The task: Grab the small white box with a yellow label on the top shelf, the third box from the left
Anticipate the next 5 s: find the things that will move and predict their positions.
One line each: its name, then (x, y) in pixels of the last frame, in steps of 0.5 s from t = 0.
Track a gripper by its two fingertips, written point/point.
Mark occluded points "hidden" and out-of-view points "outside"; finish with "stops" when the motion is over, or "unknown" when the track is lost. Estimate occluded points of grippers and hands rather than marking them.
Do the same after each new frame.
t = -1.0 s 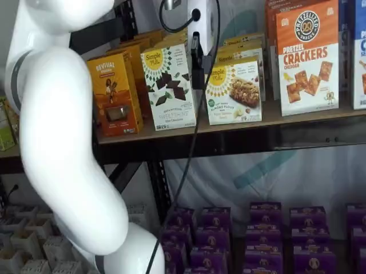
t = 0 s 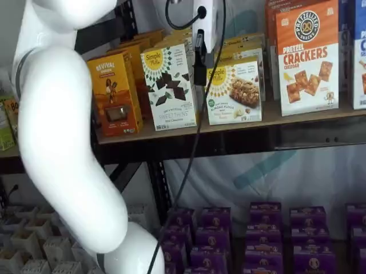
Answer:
gripper: (200, 84)/(208, 68) (204, 73)/(211, 55) (212, 73)/(217, 56) (217, 75)/(222, 62) (218, 80)/(223, 68) (217, 81)/(222, 69) (217, 83)/(222, 71) (217, 85)/(222, 73) (217, 87)/(222, 75) (217, 86)/(221, 77) (217, 85)/(220, 78)

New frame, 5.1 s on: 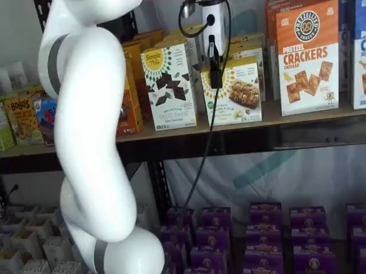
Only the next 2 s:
white and yellow almond flour bar box: (232, 92) (231, 92) (227, 95) (222, 102) (218, 109)
gripper: (217, 85)/(220, 78) (217, 85)/(219, 80) (213, 85)/(215, 80) (207, 91)/(209, 86) (199, 104)/(202, 100)

